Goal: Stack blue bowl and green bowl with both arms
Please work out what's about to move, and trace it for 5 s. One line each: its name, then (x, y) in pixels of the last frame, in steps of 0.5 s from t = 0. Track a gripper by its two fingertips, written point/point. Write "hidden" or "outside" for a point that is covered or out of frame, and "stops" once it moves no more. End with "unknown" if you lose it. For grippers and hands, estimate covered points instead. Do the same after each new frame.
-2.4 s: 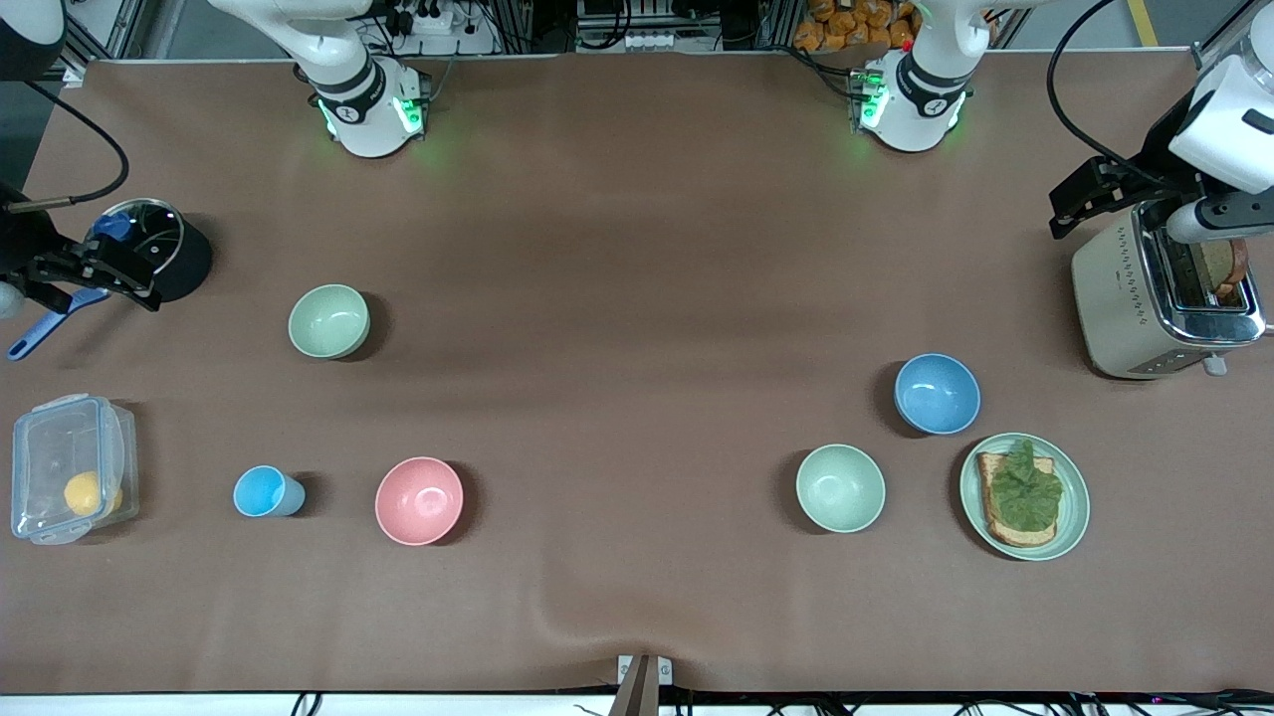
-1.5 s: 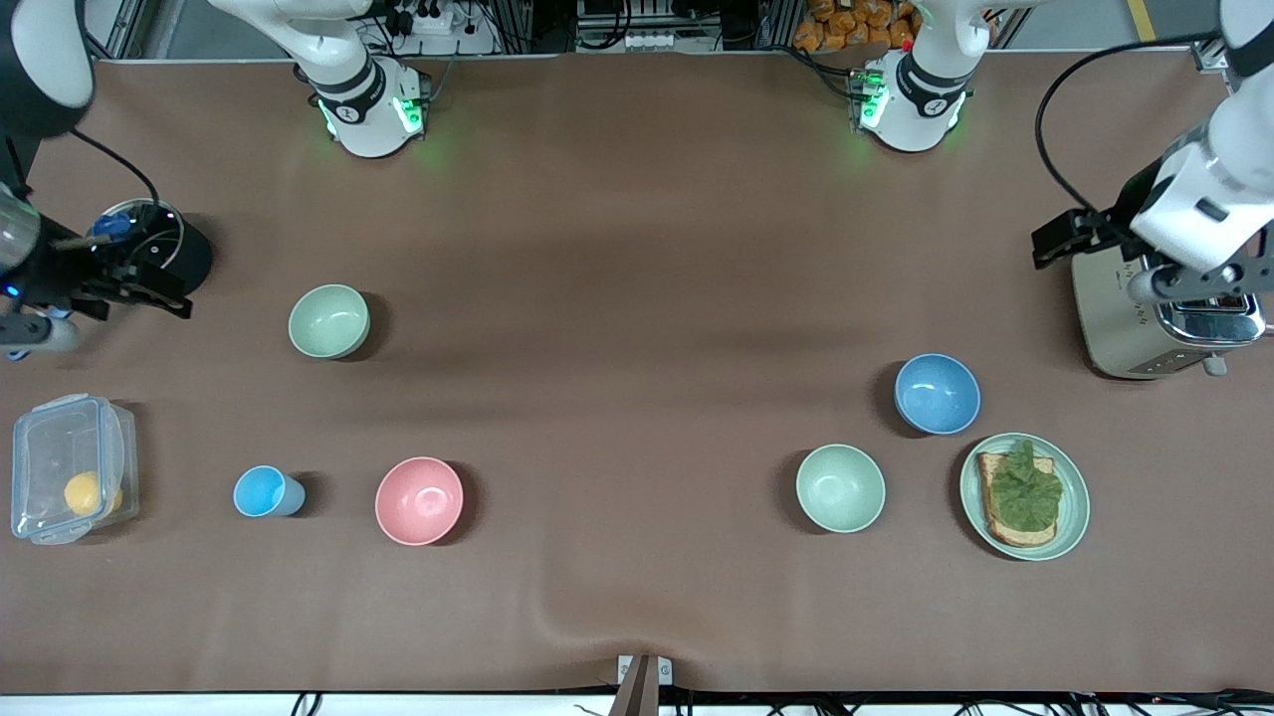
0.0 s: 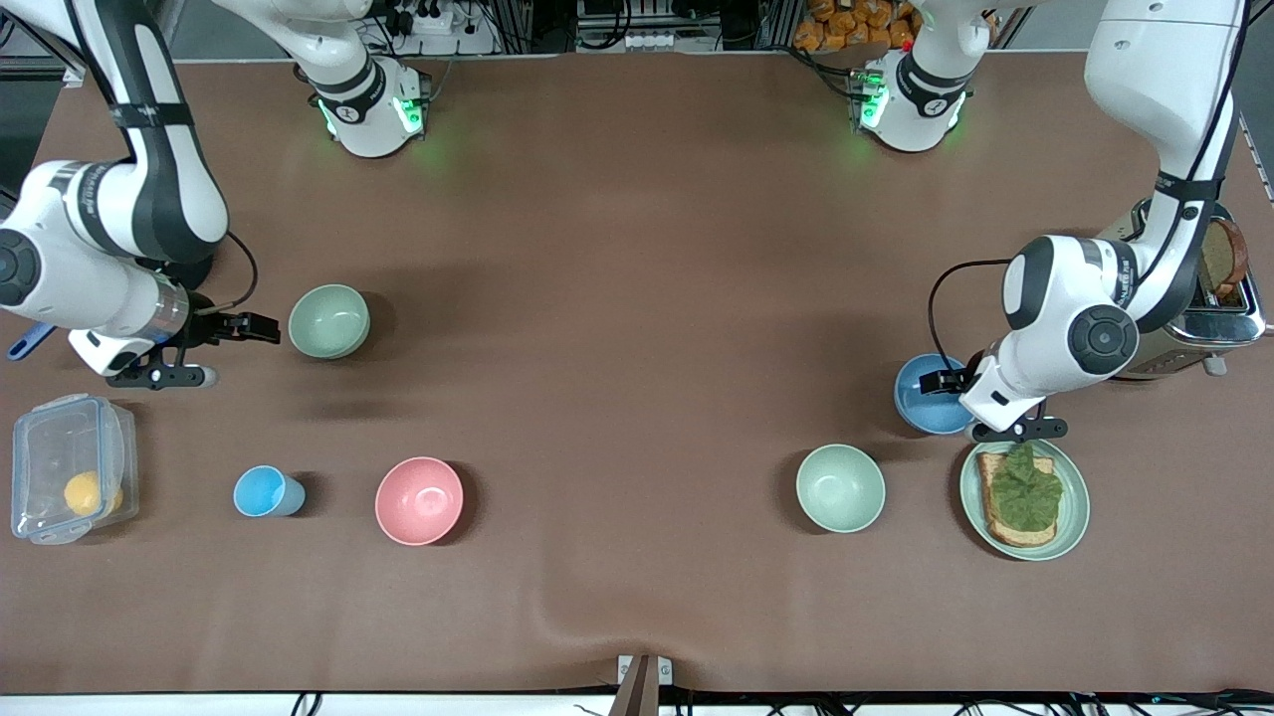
green bowl: (328, 320) (328, 320) (328, 320) (329, 322) (332, 326) (357, 326) (447, 317) (528, 310) (603, 304) (657, 300) (659, 299)
blue bowl: (936, 394) (936, 394) (936, 394) (931, 394) (926, 399) (928, 405) (931, 410) (920, 411) (902, 409) (890, 408) (887, 414)
robot's left gripper: (929, 390)/(984, 386) (950, 395)/(1004, 389) (945, 397)/(993, 392) (956, 396)/(970, 394) (961, 398)/(964, 397) (969, 404)/(972, 404) (978, 412)/(981, 412) (959, 410)/(963, 410) (936, 406)/(939, 406) (929, 405)/(932, 405) (932, 415)/(935, 415)
robot's right gripper: (219, 339)/(275, 338) (247, 338)/(298, 334) (269, 337)/(313, 333) (288, 338)/(316, 334) (295, 336)/(299, 335) (312, 331)/(314, 331) (400, 316)/(403, 317) (512, 289)/(515, 290) (602, 286)/(604, 287) (629, 284)/(632, 286) (633, 282)/(635, 283)

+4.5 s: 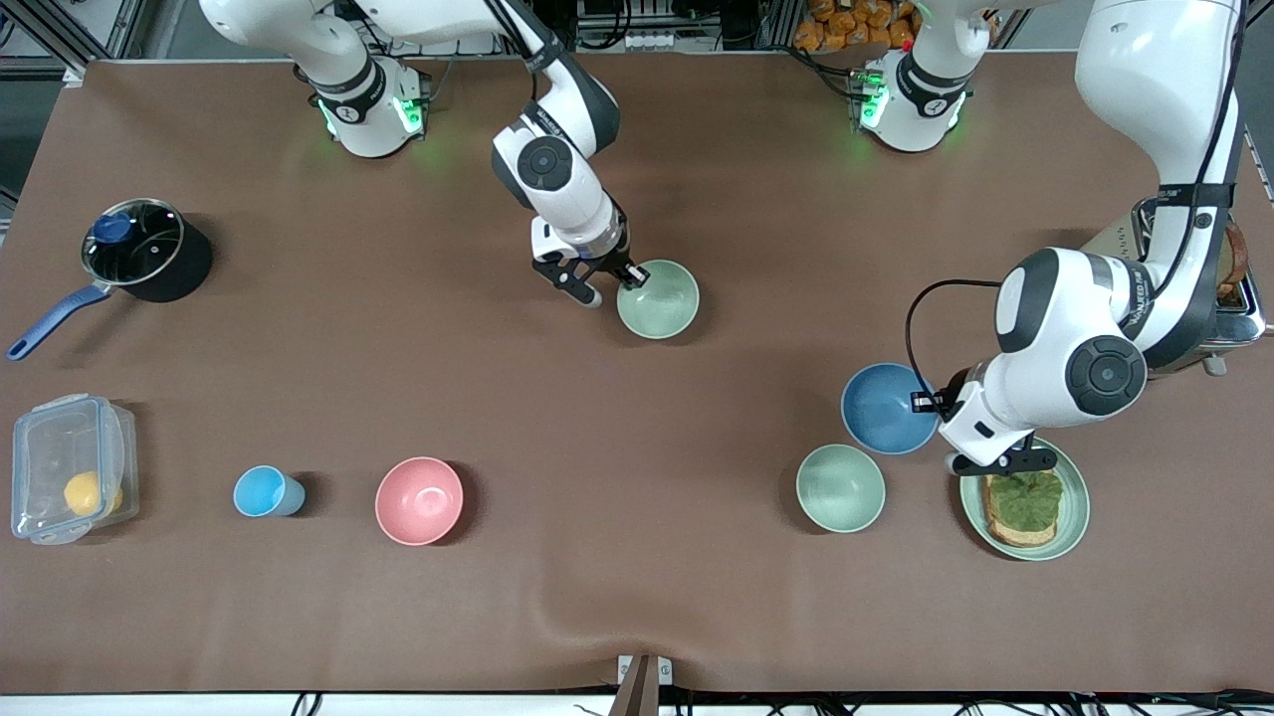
blue bowl: (890, 408) (887, 414) (884, 421) (864, 419) (820, 405) (769, 377) (726, 346) (691, 317) (659, 296) stops
robot's left gripper: (929, 405)/(932, 405) (932, 415)/(935, 415) (929, 418)/(932, 418) (908, 417)/(911, 417) (865, 400)/(868, 399) (798, 366)/(801, 366) (765, 334)/(768, 333) (726, 305)/(729, 304) (695, 286)/(697, 285) stops
robot's right gripper: (629, 284)/(632, 286) (633, 282)/(635, 283) (629, 281)/(637, 286) (624, 275)/(652, 298) (592, 285)/(622, 322) (585, 292)/(603, 336) (599, 297)/(609, 343) (606, 298)/(613, 345) stops

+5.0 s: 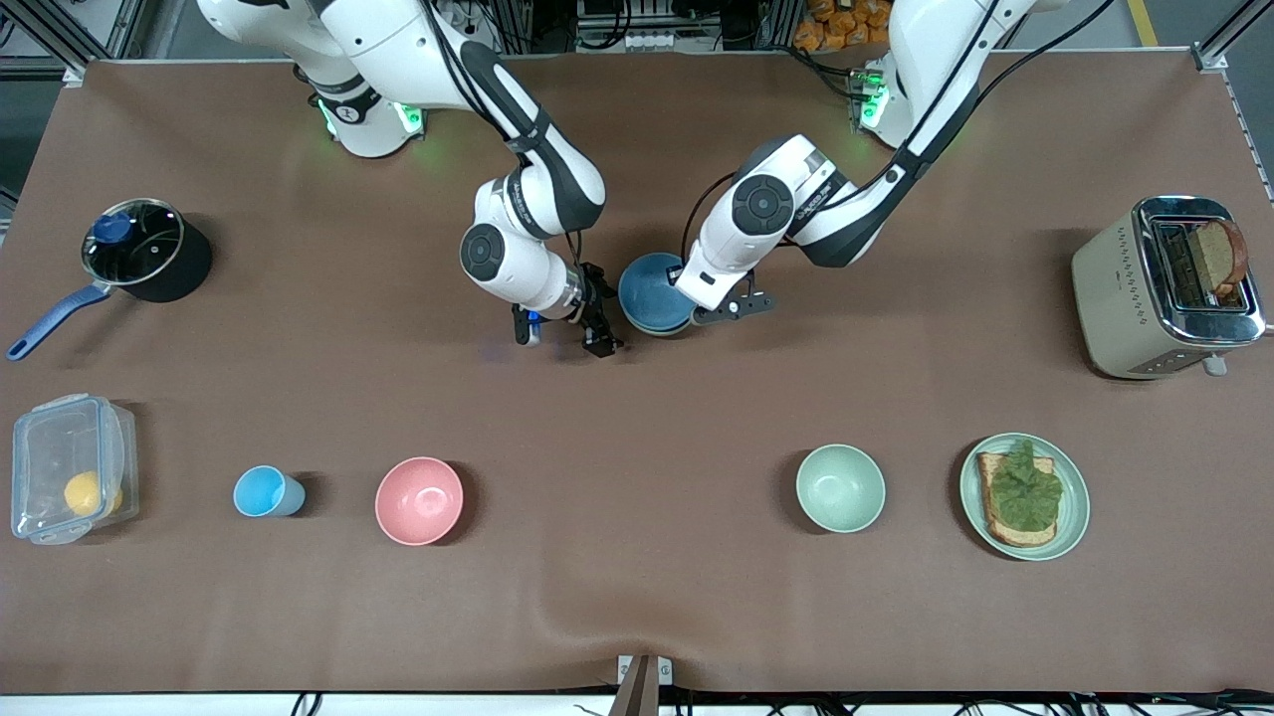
robot's left gripper: (693, 284)/(695, 284) (692, 286)/(695, 286) (683, 294)/(702, 290) (699, 314)/(751, 300) (835, 281)/(901, 255) (941, 282)/(1012, 255) (968, 284)/(1041, 261) (1002, 285)/(1078, 265) (1020, 284)/(1098, 268) (1028, 284)/(1106, 269) (1039, 275)/(1118, 261)
robot's right gripper: (613, 297)/(619, 344) (613, 297)/(619, 344) (613, 297)/(619, 344) (601, 298)/(610, 345) (497, 291)/(517, 339) (370, 286)/(402, 332) (320, 283)/(358, 328) (243, 285)/(291, 328) (168, 299)/(230, 330) (102, 304)/(175, 308) (92, 303)/(173, 302)

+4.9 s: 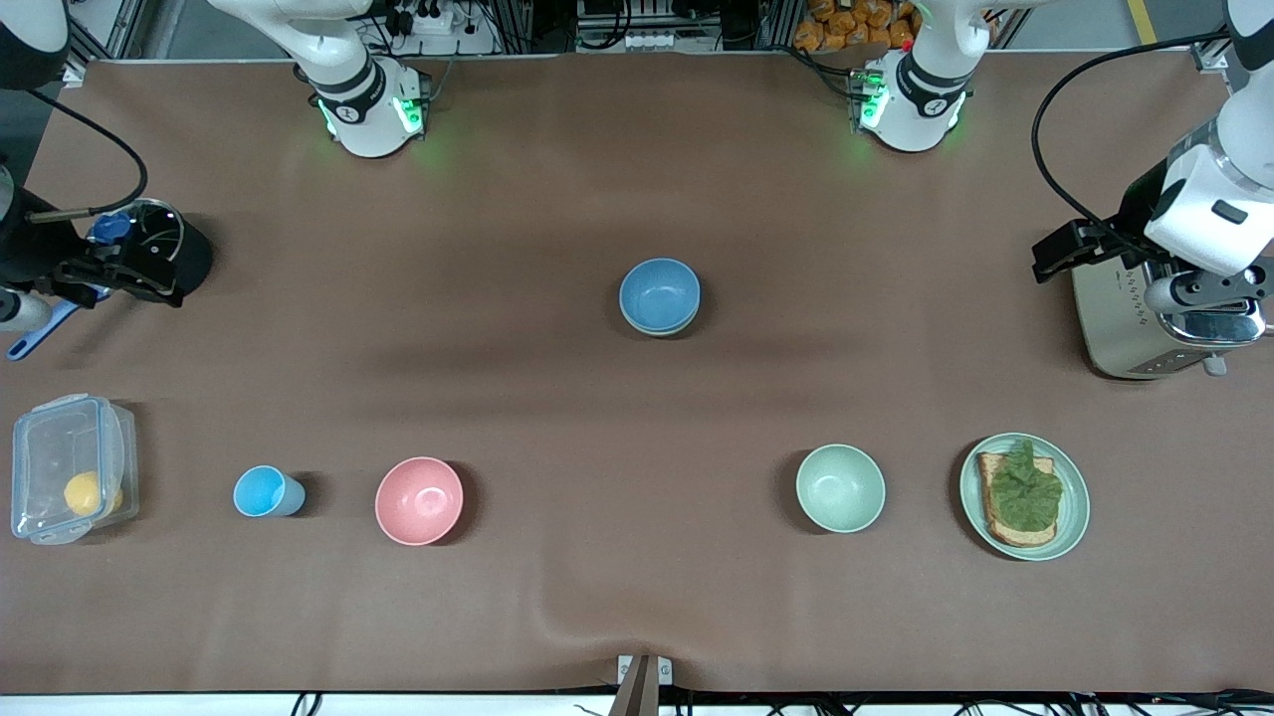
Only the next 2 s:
robot's right gripper: (99, 301)/(178, 300) (69, 290)/(151, 290) (75, 285)/(155, 284) (79, 279)/(159, 279) (82, 277)/(161, 276)

